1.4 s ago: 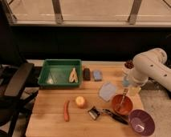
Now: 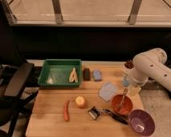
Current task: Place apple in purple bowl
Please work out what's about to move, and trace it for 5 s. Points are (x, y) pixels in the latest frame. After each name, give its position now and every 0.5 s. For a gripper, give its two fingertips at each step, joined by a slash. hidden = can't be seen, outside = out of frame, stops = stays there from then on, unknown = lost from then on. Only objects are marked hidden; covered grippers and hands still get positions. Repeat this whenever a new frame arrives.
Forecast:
red-yellow apple: (80, 102) (80, 102) (80, 102) (80, 102) (80, 102) (80, 102) (80, 102) (80, 102) (80, 102) (81, 103) (88, 100)
robot's right gripper: (131, 96)/(127, 80) (131, 96)/(127, 80) (131, 96)/(127, 80) (122, 95)/(116, 79) (111, 95)/(103, 80) (109, 97)/(101, 82) (97, 102)/(87, 89) (86, 106)/(77, 94) (83, 108)/(73, 96) (84, 107)/(76, 99) (83, 103)/(82, 102)

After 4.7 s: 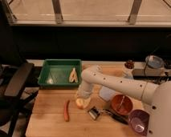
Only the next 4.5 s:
red-yellow apple: (81, 103) (93, 98) (104, 93) (125, 93) (147, 96) (146, 103) (144, 110) (142, 115) (142, 117) (141, 117)
robot's right gripper: (82, 106)/(78, 101) (85, 100)/(85, 99) (101, 94)/(100, 93) (121, 92)/(121, 90) (144, 95)/(143, 94) (161, 106)/(161, 105) (152, 111)/(151, 109) (142, 119)/(140, 112) (146, 128)/(141, 107) (145, 129)/(139, 106)

